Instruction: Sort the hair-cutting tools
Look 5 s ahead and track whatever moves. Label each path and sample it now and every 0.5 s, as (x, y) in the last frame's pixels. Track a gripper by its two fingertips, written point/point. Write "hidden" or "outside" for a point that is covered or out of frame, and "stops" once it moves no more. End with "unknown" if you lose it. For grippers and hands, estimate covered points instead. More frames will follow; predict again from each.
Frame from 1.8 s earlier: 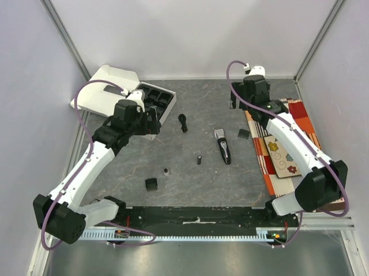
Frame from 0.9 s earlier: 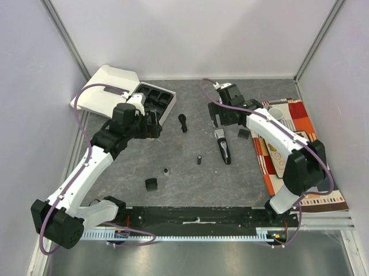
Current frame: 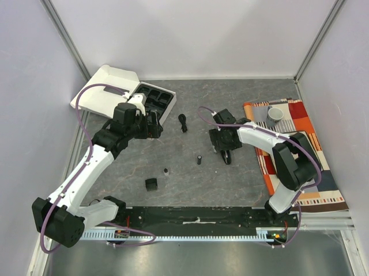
black and silver hair clipper: (223, 147) (224, 146) (211, 118) (200, 109) (190, 99) (191, 107) (191, 113) (196, 114) (197, 113) stops
white lidded box with black tray: (125, 101) (125, 101) (125, 101) (125, 101) (125, 101) (125, 101) (127, 102) (137, 102) (140, 102) (141, 101) (137, 100)
robot's left gripper: (144, 128)/(162, 128) (144, 129)/(162, 129) (142, 129)/(160, 128) (123, 136)/(136, 128) (125, 137)/(133, 127) (125, 131)/(133, 122) (126, 129)/(127, 128) (130, 129)/(130, 129) (136, 128)/(136, 127) (126, 124)/(127, 124) (123, 124)/(124, 124)
robot's right gripper: (216, 152)/(232, 149) (222, 149)/(229, 148) (209, 122)/(217, 120) (189, 102)/(196, 99) (186, 101)/(193, 97) (188, 110)/(194, 106) (187, 116)/(193, 112) (191, 117)/(198, 113) (195, 113)/(202, 109) (196, 116)/(203, 112) (197, 118)/(204, 114)

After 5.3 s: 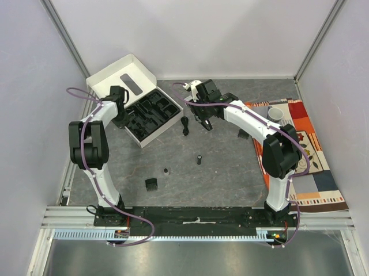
black and silver hair clipper: (199, 113) (199, 114) (202, 119) (198, 122) (194, 124) (191, 126) stops
white lidded box with black tray: (135, 100) (139, 101) (161, 107) (171, 113) (174, 114) stops
bundled black cable: (185, 126) (187, 126) (196, 137) (202, 146) (204, 150) stops
robot's left gripper: (124, 127)/(124, 127) (131, 128)/(132, 127) (148, 129)/(148, 129) (153, 135)/(153, 135) (149, 140)/(159, 135) (145, 128)/(158, 122) (142, 125)/(155, 118) (141, 126)/(154, 120) stops
robot's right gripper: (196, 118)/(203, 114) (197, 119)/(204, 115) (198, 122)/(205, 118) (194, 124)/(201, 121) (188, 126)/(195, 123) (186, 127)/(193, 124) (183, 125)/(194, 121) (185, 120)/(190, 118) (183, 108)/(183, 108) (186, 119)/(186, 119) (186, 115)/(192, 113)

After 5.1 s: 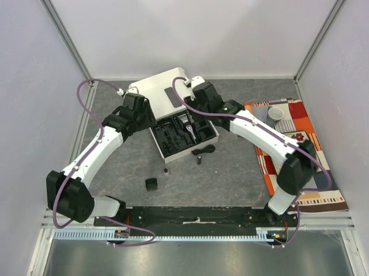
robot's left gripper: (142, 125)/(155, 120) (151, 130)/(163, 129) (153, 131)/(164, 131) (153, 132)/(165, 132) (154, 132)/(165, 132) (155, 132)/(166, 132) (156, 132)/(167, 133) (153, 131)/(164, 131) stops
robot's right gripper: (189, 115)/(197, 112) (204, 161)/(215, 155) (201, 169)/(213, 161) (201, 176)/(212, 168) (195, 167)/(205, 159) (196, 158)/(199, 157) (181, 136)/(185, 133) (177, 124)/(180, 122) (176, 122)/(180, 120) (175, 122)/(178, 121) (170, 125)/(178, 121)

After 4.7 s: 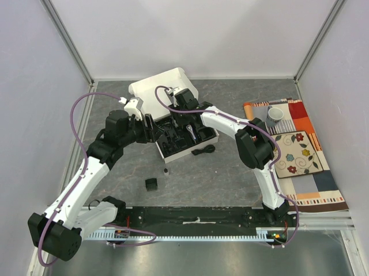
robot's left gripper: (153, 130)/(164, 131) (153, 130)/(164, 131) (153, 130)/(164, 131) (153, 130)/(164, 131) (153, 130)/(164, 131) (152, 131)/(163, 131) (151, 131)/(162, 131) (149, 131)/(161, 131) (135, 132)/(147, 130) (124, 134)/(136, 130) (124, 134)/(136, 130)
robot's right gripper: (173, 123)/(179, 120) (170, 124)/(178, 120) (175, 116)/(175, 116) (177, 124)/(177, 124) (177, 122)/(177, 122) (192, 122)/(198, 120) (201, 139)/(212, 134) (188, 168)/(197, 160) (169, 180)/(178, 172) (161, 173)/(169, 166) (166, 171)/(169, 169)

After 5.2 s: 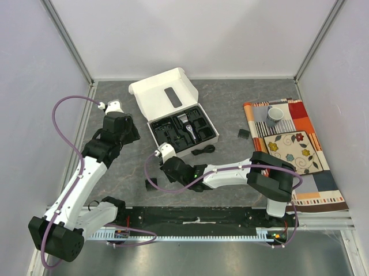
robot's right gripper: (165, 171)/(168, 168) (165, 170)/(167, 168) (162, 158)/(165, 157) (169, 145)/(171, 143) (167, 147)/(169, 146) (164, 148)/(168, 146) (164, 151)/(171, 147) (168, 143)/(168, 143) (167, 144)/(167, 144) (166, 144)/(166, 144) (168, 142)/(168, 142)

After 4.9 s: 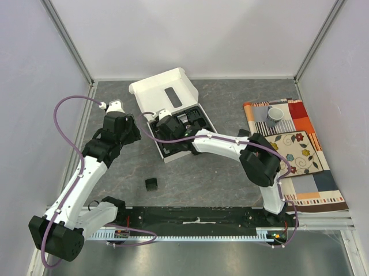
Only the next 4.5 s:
bundled black cable: (204, 150) hidden (204, 150) (204, 150) (204, 150) (204, 151) (203, 151) (189, 145) (172, 131) (167, 128)
robot's right gripper: (166, 143)/(166, 143) (181, 146)/(193, 140) (211, 149)/(223, 147) (213, 146)/(223, 146) (212, 146)/(220, 146) (213, 146)/(215, 146) (216, 147)/(216, 147) (201, 137)/(201, 137) (177, 118)/(177, 118) (173, 116)/(173, 116)

